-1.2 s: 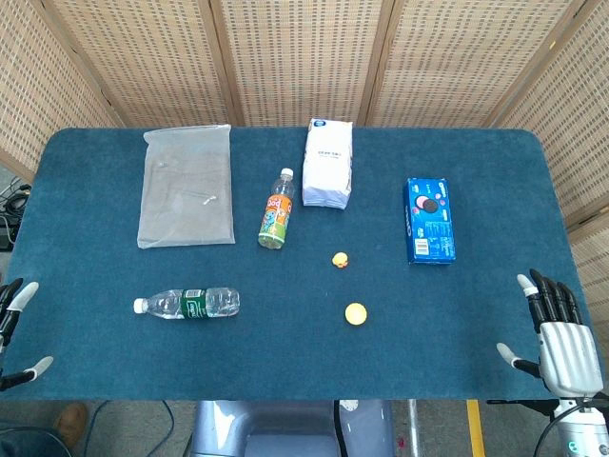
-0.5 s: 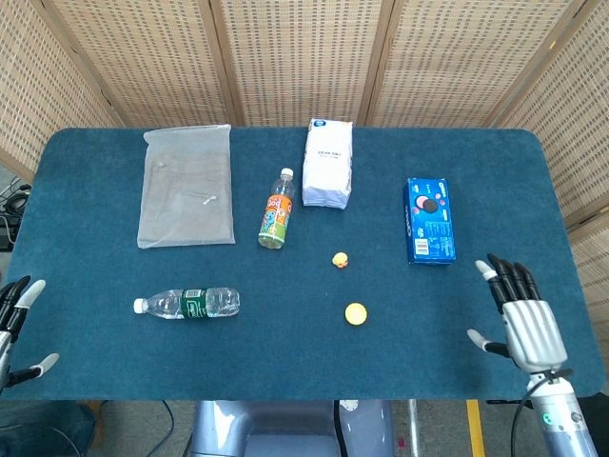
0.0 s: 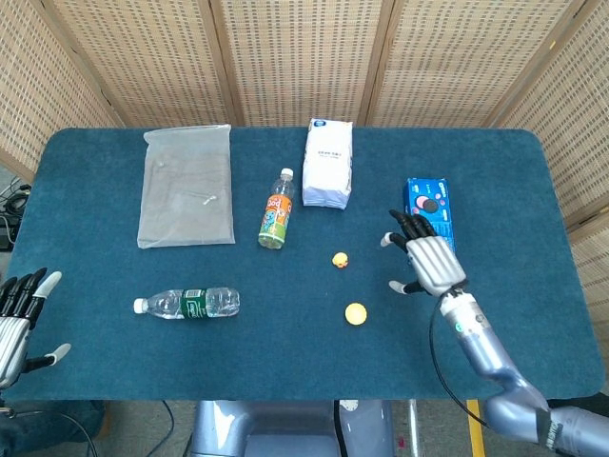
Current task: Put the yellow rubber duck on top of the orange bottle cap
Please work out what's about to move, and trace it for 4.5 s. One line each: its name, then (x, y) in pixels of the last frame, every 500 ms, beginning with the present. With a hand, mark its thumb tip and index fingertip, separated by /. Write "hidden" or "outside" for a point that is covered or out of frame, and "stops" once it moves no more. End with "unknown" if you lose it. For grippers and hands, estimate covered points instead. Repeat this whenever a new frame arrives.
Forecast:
yellow rubber duck: (340, 260) (340, 260) (340, 260) (340, 260) (340, 264) (341, 286) (349, 311) (353, 313) stops
right robot hand: (391, 284)/(383, 244) (356, 280)/(348, 250) (349, 273)/(344, 249) (344, 269)/(342, 251) (344, 272)/(344, 257) (347, 294)/(344, 277) (356, 319)/(351, 302) (360, 321)/(355, 305) (363, 324)/(346, 283) (384, 314)/(368, 253)

